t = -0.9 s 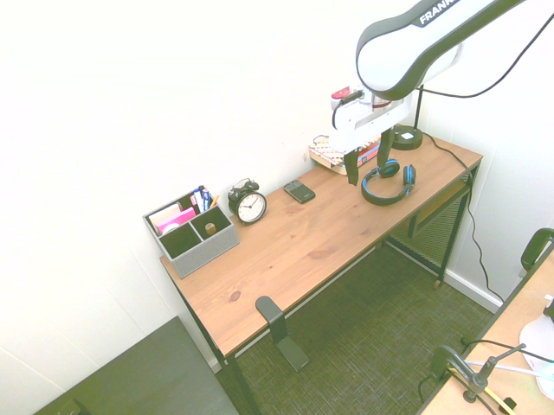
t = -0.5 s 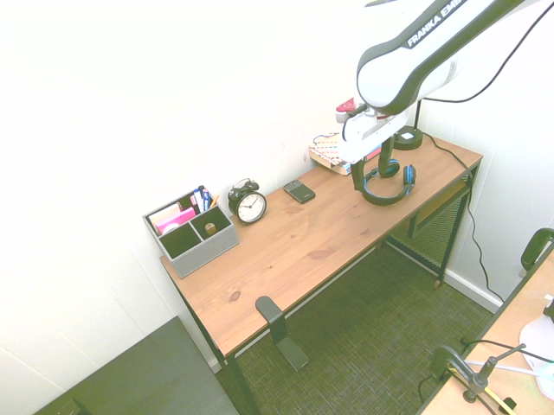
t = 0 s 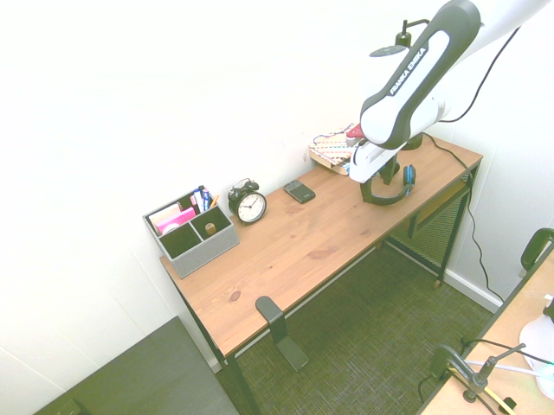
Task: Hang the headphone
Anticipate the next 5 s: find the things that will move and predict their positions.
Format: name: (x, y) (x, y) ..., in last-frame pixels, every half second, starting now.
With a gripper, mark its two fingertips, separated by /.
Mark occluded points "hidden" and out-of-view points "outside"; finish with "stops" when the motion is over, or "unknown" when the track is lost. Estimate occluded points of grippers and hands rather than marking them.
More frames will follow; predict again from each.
black and blue headphones: (390, 182) (390, 182) (390, 182) (390, 184) (393, 185) (404, 185) (390, 178) (368, 217) (345, 298) (332, 347) (315, 354)
robot gripper: (367, 201)/(387, 183) (371, 211)/(389, 192) (366, 216)/(384, 197) (371, 210)/(382, 199) (378, 205)/(381, 201) (380, 203)/(383, 199) (361, 190)/(365, 187) (333, 233)/(338, 230) (309, 314)/(314, 310) (296, 361)/(301, 356) (282, 370)/(288, 364)

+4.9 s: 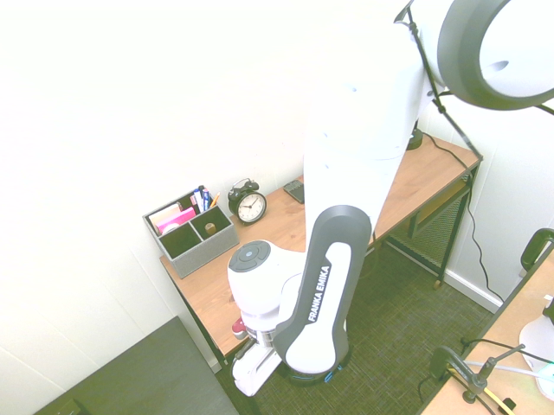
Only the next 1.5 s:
black and blue headphones: (316, 354) (312, 354) (311, 362) (299, 373)
robot gripper: (283, 370)/(288, 365) (273, 369)/(288, 355) (269, 361)/(292, 336) (267, 351)/(293, 323)

